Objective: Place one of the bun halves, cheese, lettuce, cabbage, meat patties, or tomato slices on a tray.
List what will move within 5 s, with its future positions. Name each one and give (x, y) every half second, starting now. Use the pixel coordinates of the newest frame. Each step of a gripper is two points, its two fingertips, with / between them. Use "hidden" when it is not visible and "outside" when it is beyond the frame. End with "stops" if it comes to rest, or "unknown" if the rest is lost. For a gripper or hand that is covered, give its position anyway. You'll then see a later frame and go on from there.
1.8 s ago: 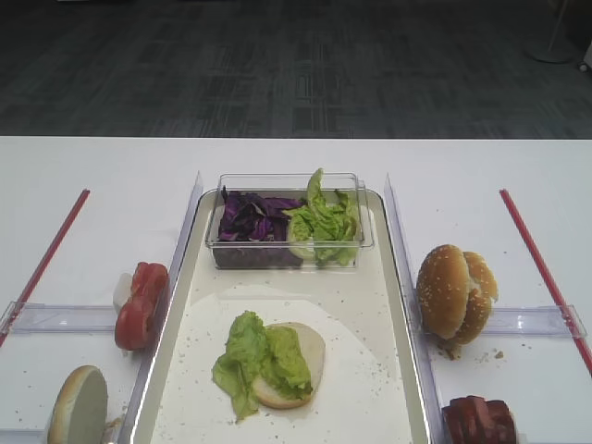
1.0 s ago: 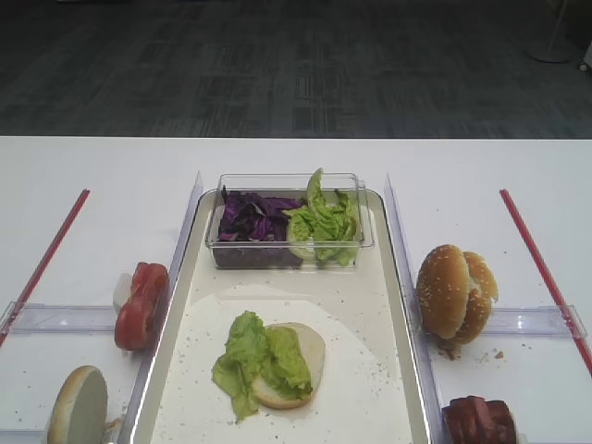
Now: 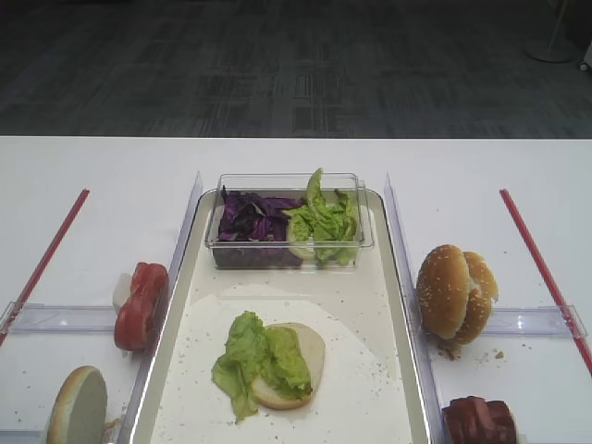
robot's left gripper: outside outside outside/(26, 250) (80, 260)/(141, 266) (132, 284)/(194, 291) (136, 288)/(196, 295) (139, 293)/(198, 301) (145, 296)/(197, 303) (146, 292)/(180, 298) (150, 290)/(166, 293) (148, 288)/(155, 289)

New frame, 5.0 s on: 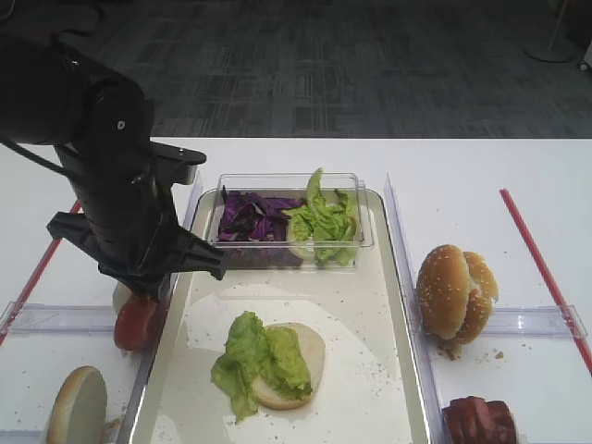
red tomato slice: (142, 305) (141, 305) (141, 305) (143, 295) (147, 273) (216, 285) (284, 298) (301, 308) (298, 336) (296, 347) (295, 353)
robot's left gripper: (148, 288)/(155, 290) (148, 287)/(155, 289) (148, 287)/(154, 289) (148, 281)/(152, 282) (139, 257)/(144, 258) (167, 276)/(172, 278) (273, 283)/(278, 283) (292, 284)/(297, 284) (290, 320)/(294, 320) (288, 331)/(292, 331) (287, 332)/(293, 332)

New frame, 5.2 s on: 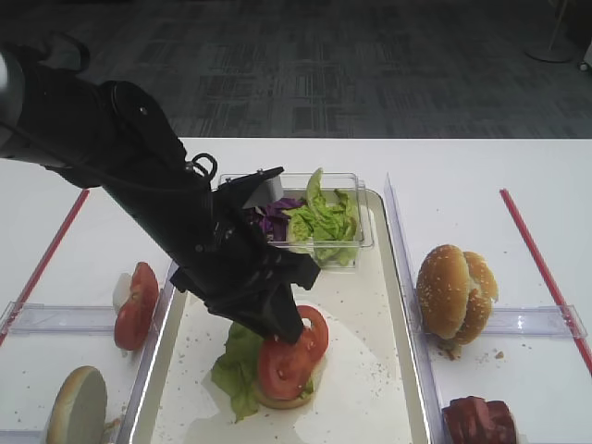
robot's left gripper: (280, 332)/(293, 333) (265, 330)/(299, 331) (256, 328)/(294, 331) (256, 317)/(295, 319) (264, 259)/(305, 260) (209, 252)/(250, 262) (136, 250)/(178, 266) (8, 231)/(57, 235) outside outside outside

